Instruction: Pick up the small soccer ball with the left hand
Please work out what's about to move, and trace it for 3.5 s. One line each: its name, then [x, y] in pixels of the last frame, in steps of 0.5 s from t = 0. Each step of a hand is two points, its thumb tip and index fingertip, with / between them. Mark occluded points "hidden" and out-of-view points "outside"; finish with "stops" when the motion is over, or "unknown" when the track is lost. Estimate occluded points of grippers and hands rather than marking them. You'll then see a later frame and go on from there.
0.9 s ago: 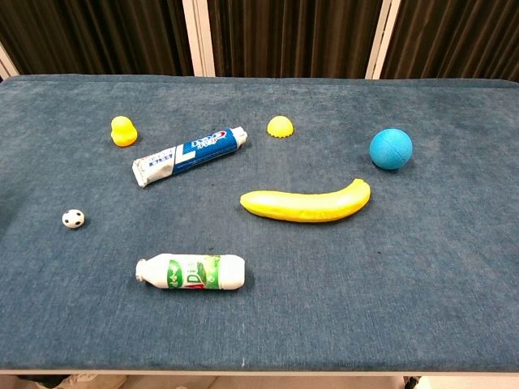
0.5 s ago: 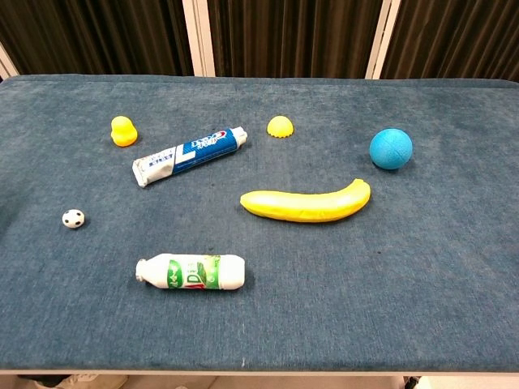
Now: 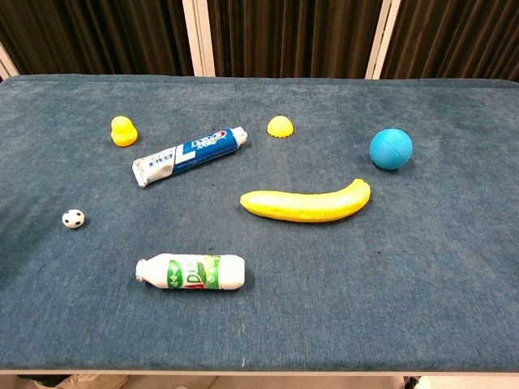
small black and white soccer ball: [73, 219] [73, 219] [73, 219] [73, 219] [73, 219] [72, 219] [64, 217] [68, 159]
left robot hand: outside [6, 222]/[46, 163] [34, 226]/[65, 181] [57, 229]/[79, 199] [65, 228]/[82, 206] [72, 227]/[83, 213] [65, 225]/[74, 211] [66, 170]/[84, 152]

